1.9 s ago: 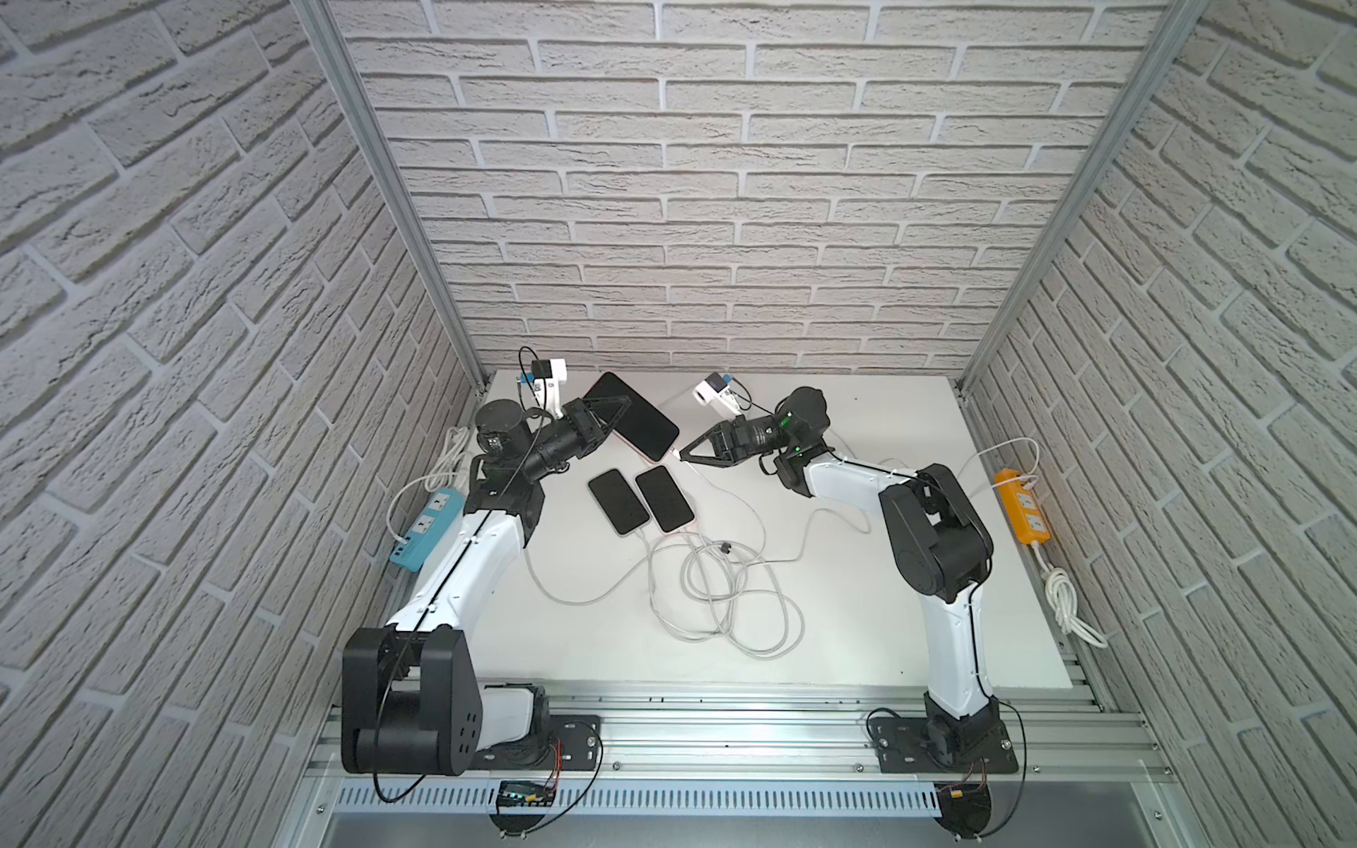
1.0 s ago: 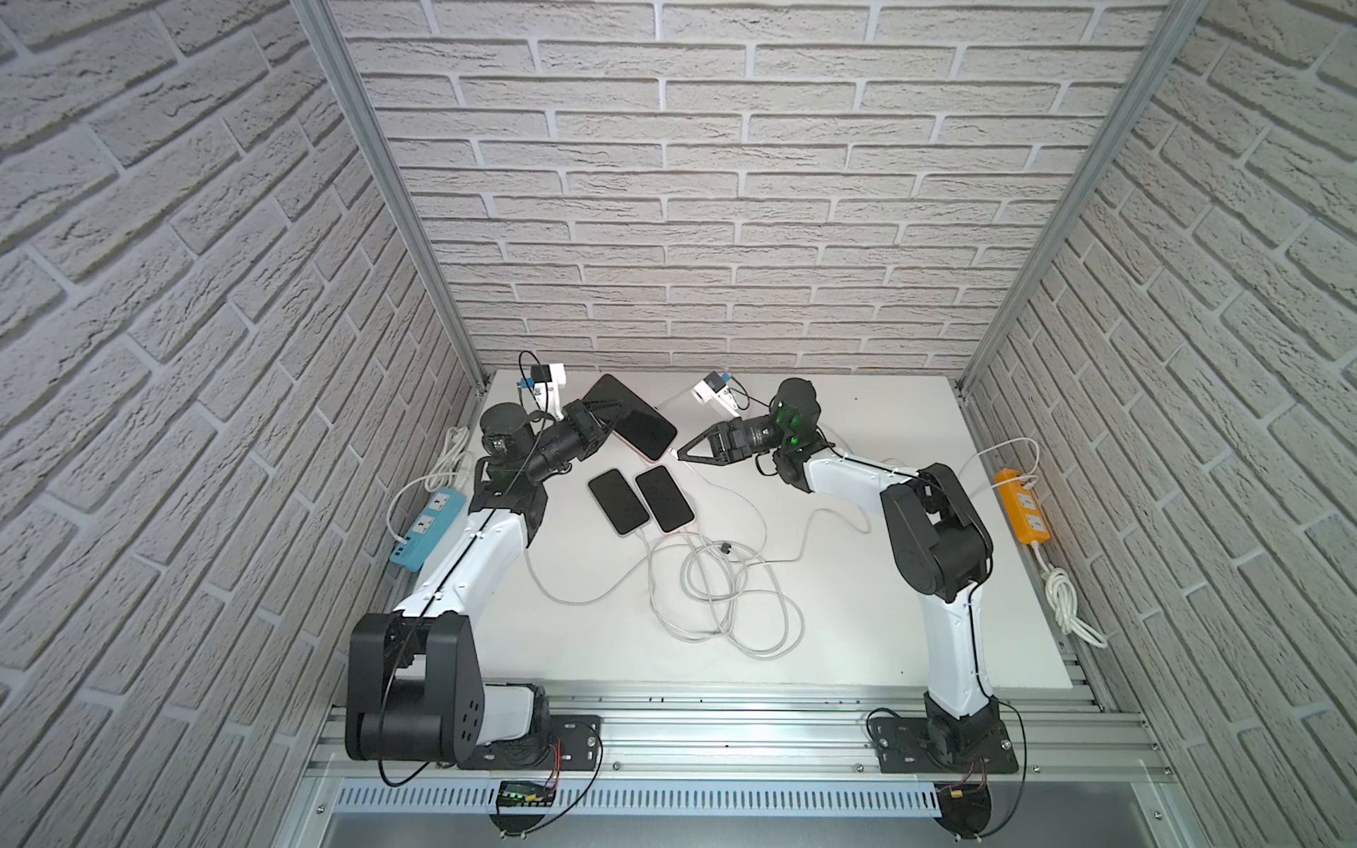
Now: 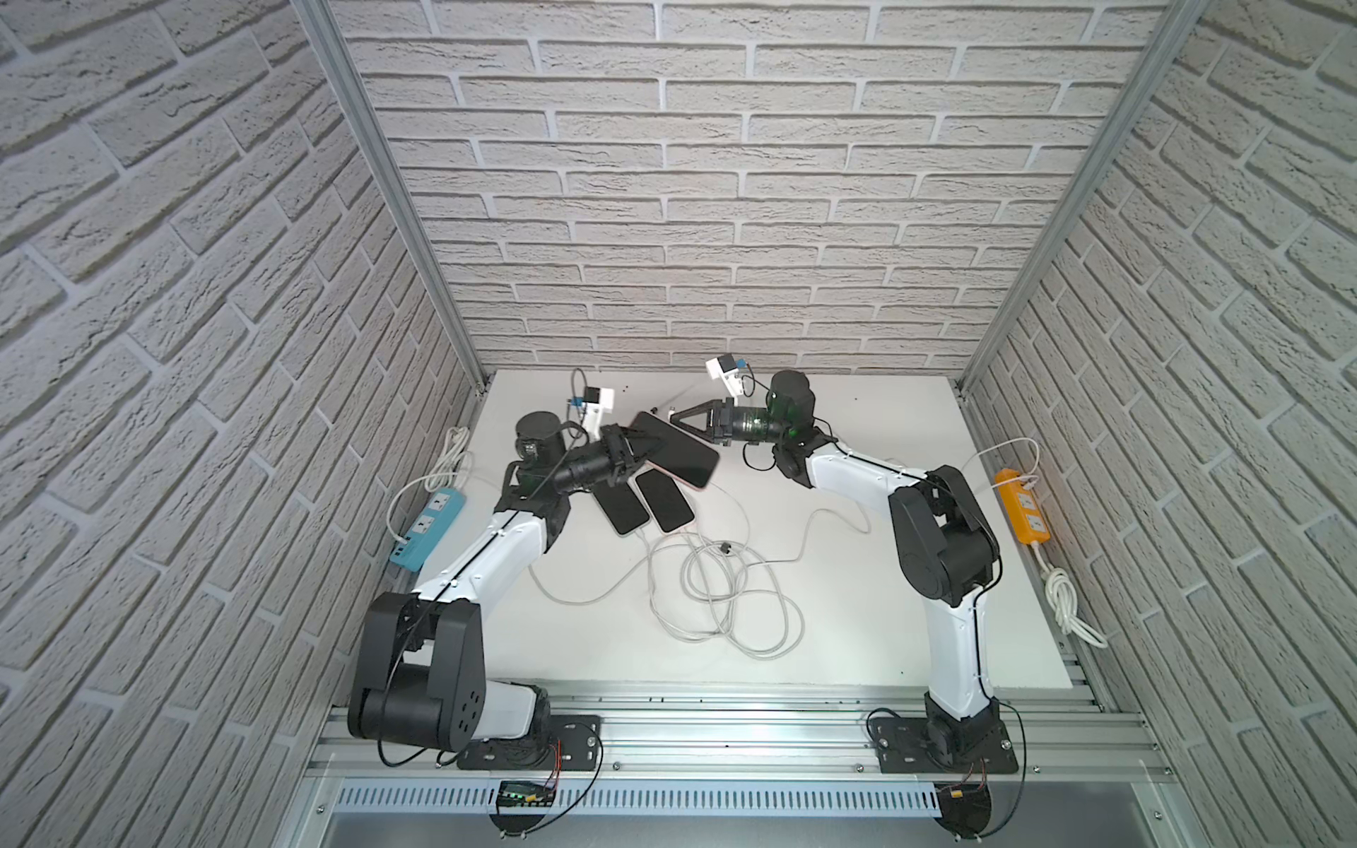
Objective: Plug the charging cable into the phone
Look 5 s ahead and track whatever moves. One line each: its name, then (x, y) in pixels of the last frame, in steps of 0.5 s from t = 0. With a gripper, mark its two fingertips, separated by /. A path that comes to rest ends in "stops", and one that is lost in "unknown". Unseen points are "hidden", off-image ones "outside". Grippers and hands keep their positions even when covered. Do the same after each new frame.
black phone in pink case: (674, 449) (655, 480) (644, 496) (634, 503) (632, 506) (632, 507) (632, 507) (632, 505) (634, 452) (641, 465) (648, 478)
robot's left gripper: (662, 437)/(663, 434) (646, 463)/(647, 460) (635, 487)/(636, 484) (624, 491)/(625, 489) (623, 495)/(624, 492) (623, 496)/(624, 493) (623, 496)/(624, 493) (623, 493)/(624, 490) (625, 438)/(627, 436) (648, 460)/(649, 459) (654, 459)/(655, 459)
robot's right gripper: (669, 420)/(670, 421) (699, 426)/(700, 426) (752, 483)/(757, 482) (736, 477)/(760, 471) (733, 472)/(747, 466) (739, 469)/(750, 463) (743, 468)/(748, 465) (734, 478)/(737, 478) (726, 509)/(727, 508) (722, 540)/(721, 540) (721, 531)/(722, 530)

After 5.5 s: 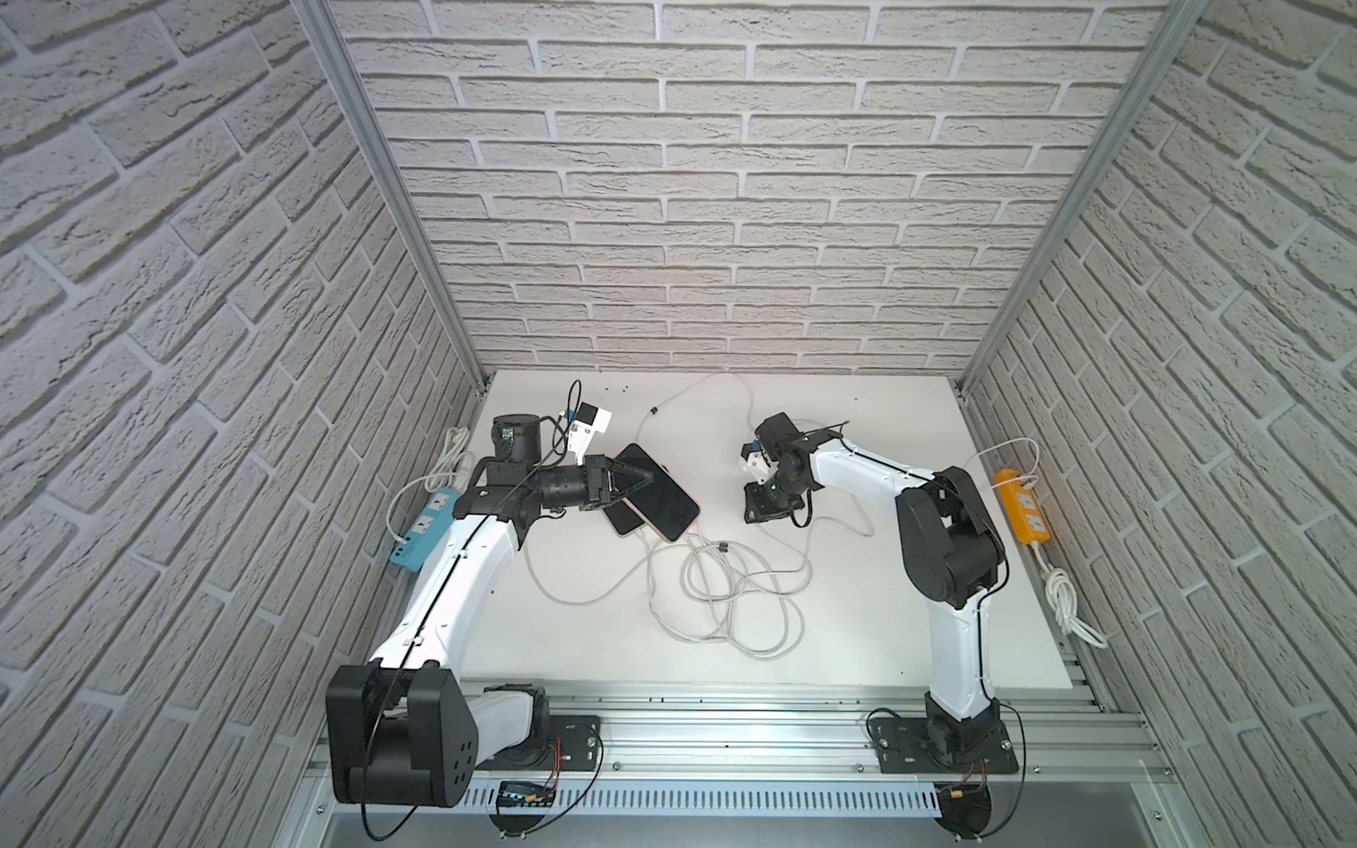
robot's left gripper: (649, 474)/(650, 473) (648, 478)/(649, 477) (647, 479)/(649, 478) (647, 481)/(649, 480) (642, 478)/(643, 477) (643, 457)/(644, 456) (659, 453)/(659, 453) (669, 460)/(670, 460) (671, 462)/(672, 462) (678, 465)/(678, 465) (680, 473)/(679, 473)
robot's right gripper: (746, 520)/(757, 518) (757, 500)/(774, 493) (752, 498)/(764, 492) (754, 502)/(760, 499) (745, 507)/(747, 506) (728, 524)/(728, 523) (721, 543)/(720, 542) stops

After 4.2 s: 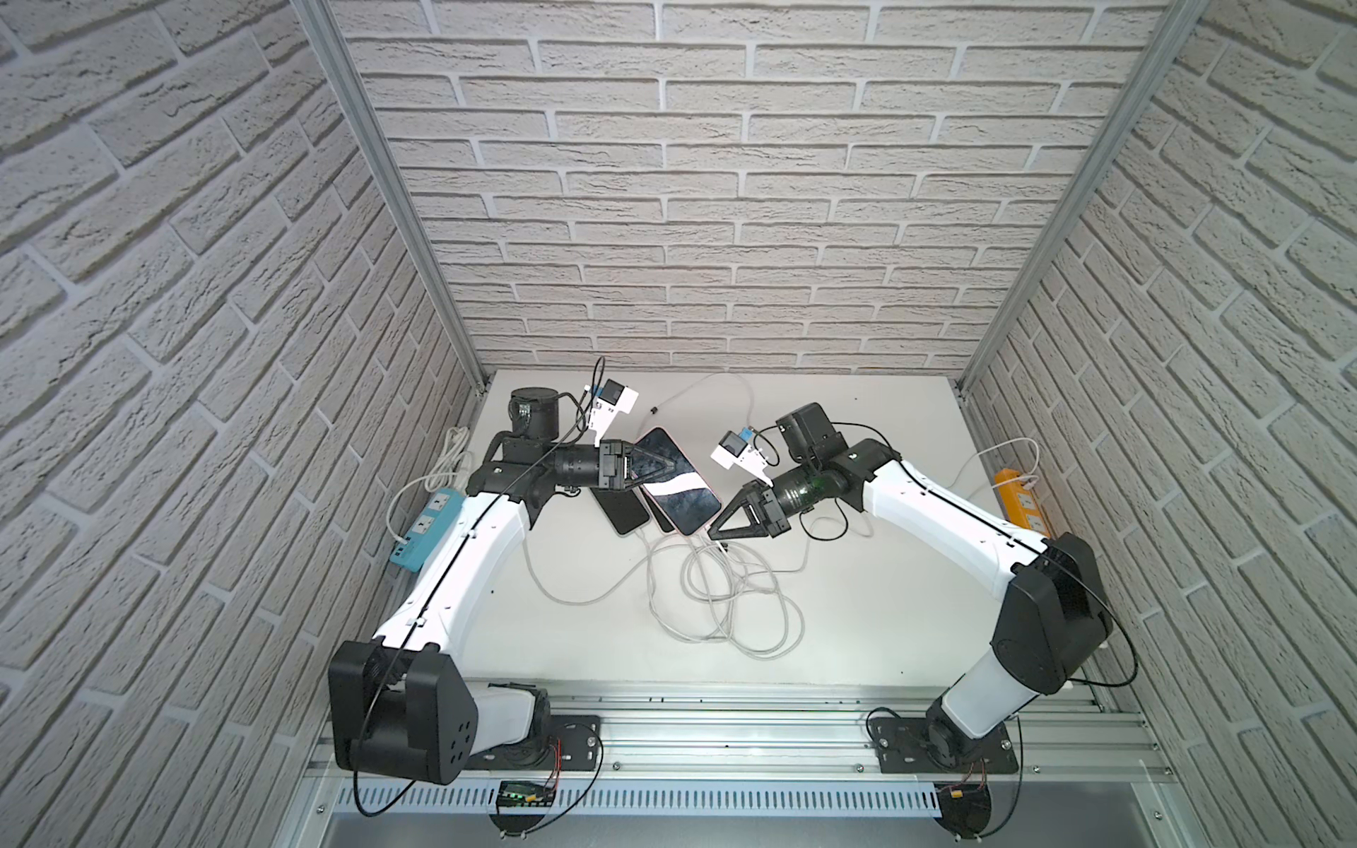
black phone in pink case: (676, 481) (678, 488) (680, 495) (682, 496) (683, 494) (684, 492) (685, 490) (687, 494) (690, 499) (693, 505) (682, 497)
robot's left gripper: (673, 463)/(673, 463) (679, 465)/(679, 465) (679, 478)/(678, 478) (684, 478)/(684, 478) (686, 476)/(685, 476) (686, 475)/(686, 474) (687, 474)/(686, 473) (685, 471)/(685, 471) (702, 485)/(701, 484) (694, 486)/(694, 484) (680, 478)/(679, 477)
robot's right gripper: (709, 537)/(709, 536) (711, 539)/(711, 538) (714, 547)/(714, 547) (713, 550)/(713, 550) (712, 546)/(712, 546) (712, 542)/(712, 542) (709, 537)/(710, 537) (706, 535)/(706, 535) (697, 475)/(701, 472) (727, 444)/(736, 439) (756, 534)/(773, 516)

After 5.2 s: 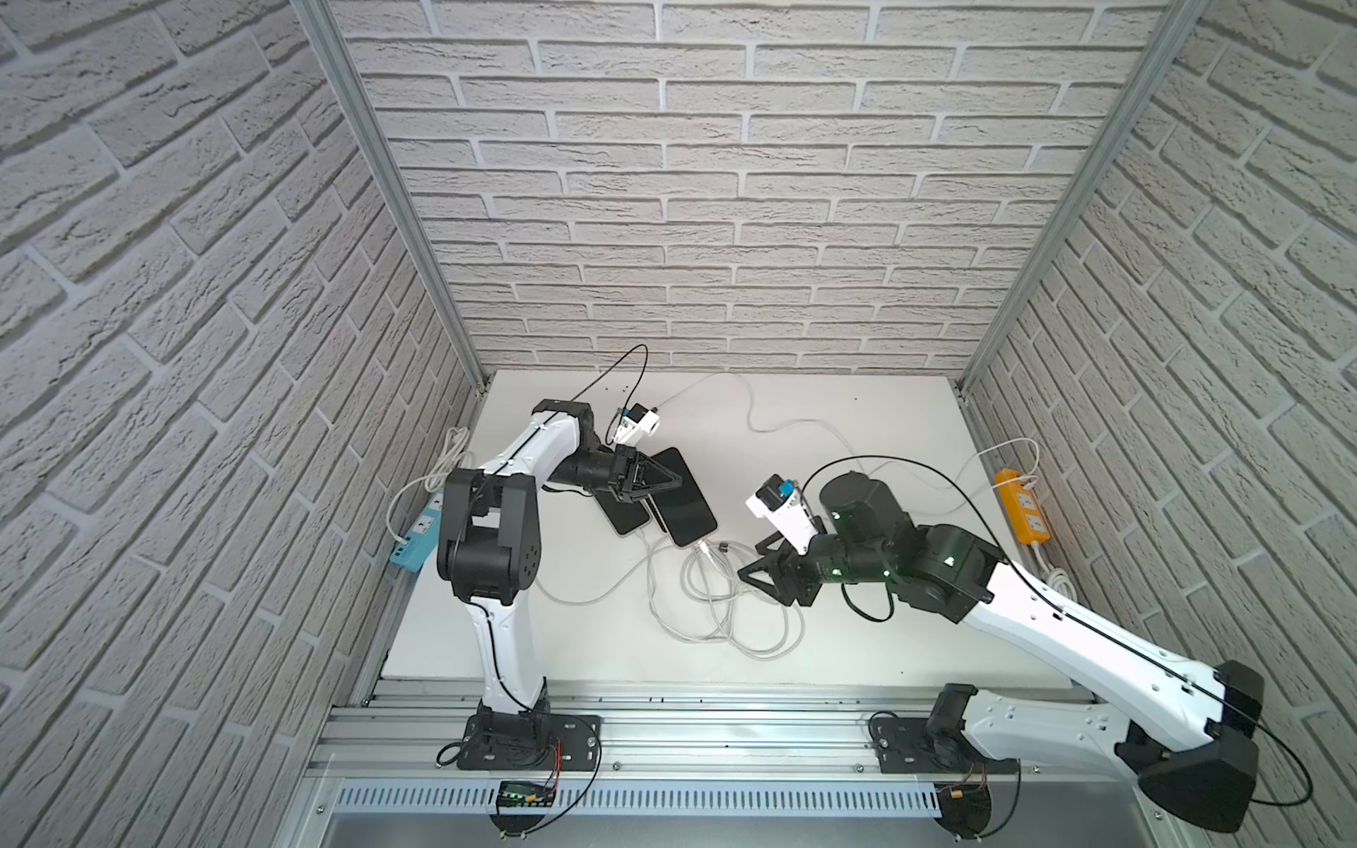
black phone in pink case: (681, 496) (678, 496) (677, 496) (675, 496) (673, 494) (671, 493) (670, 492) (669, 491) (668, 488) (660, 481) (655, 482)
robot's left gripper: (680, 478)/(679, 477) (679, 478)/(679, 476) (678, 477)/(678, 476) (676, 477)/(676, 476) (674, 477)/(674, 476) (671, 475)/(671, 474) (671, 474)/(671, 472) (671, 475)/(671, 473) (672, 470)/(671, 468) (653, 456)/(653, 455) (654, 464)/(654, 464)
robot's right gripper: (739, 575)/(757, 551) (706, 584)/(724, 560) (700, 567)/(708, 557) (703, 559)/(706, 556) (700, 559)/(703, 557) (695, 557)/(698, 555) (694, 554)/(696, 552) (691, 555)/(693, 553) (692, 574)/(716, 549) (750, 561)/(779, 543) (680, 539)/(714, 504)

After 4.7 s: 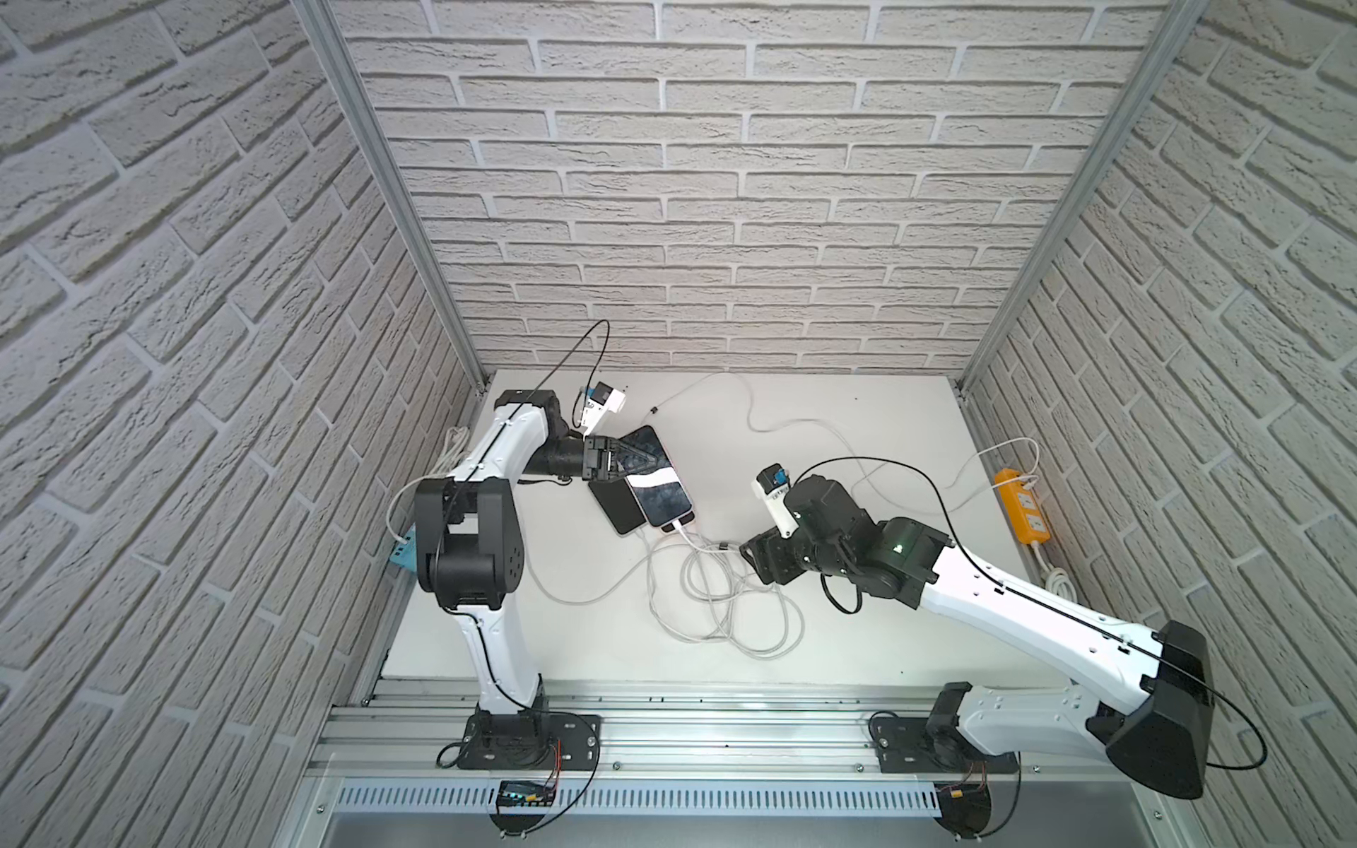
black phone in pink case: (655, 477) (655, 485) (655, 493) (666, 491) (685, 483) (704, 475) (711, 482) stops
robot's left gripper: (653, 457)/(653, 457) (657, 469)/(656, 469) (658, 470)/(658, 470) (656, 471)/(653, 479) (592, 459)/(606, 507) (549, 427)/(578, 492) (531, 370)/(562, 447) (530, 354)/(560, 434) (523, 358)/(555, 436) (582, 301)/(601, 382) (523, 428)/(584, 433)
robot's right gripper: (740, 552)/(774, 533) (666, 502)/(692, 480) (653, 509)/(668, 500) (653, 514)/(655, 513) (684, 490)/(686, 489) (705, 485)/(708, 485) (714, 496)/(717, 496) (715, 489)/(719, 490) (738, 472)/(764, 479) (759, 459)/(787, 464) (761, 469)/(793, 474)

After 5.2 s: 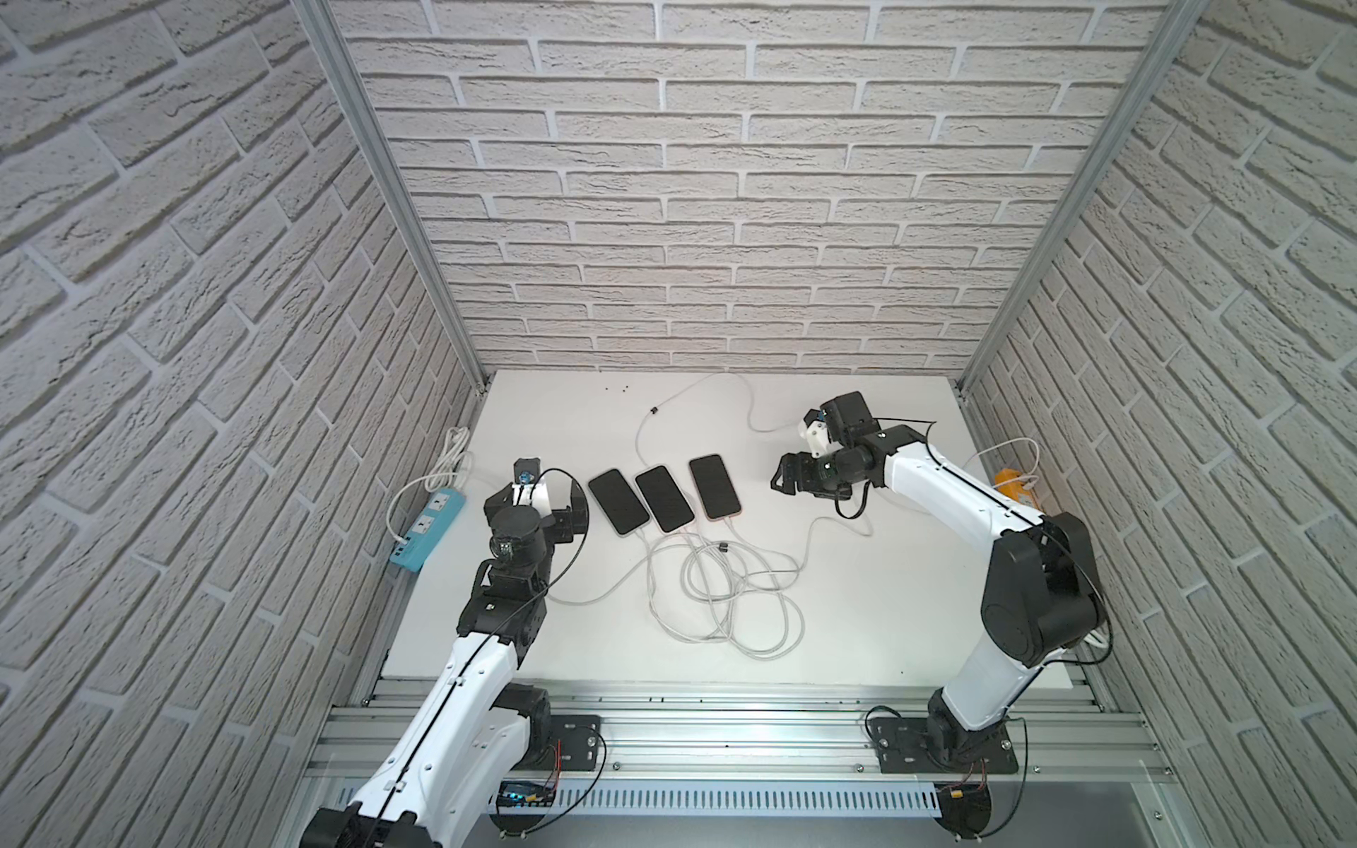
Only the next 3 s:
robot's left gripper: (511, 485)/(568, 479) (502, 517)/(552, 503) (522, 493)/(570, 487) stops
robot's right gripper: (772, 485)/(808, 490) (808, 490)/(850, 492) (848, 511)/(895, 514) (904, 504)/(952, 518) (901, 494)/(948, 508) (880, 491)/(927, 498) (877, 491)/(926, 498)

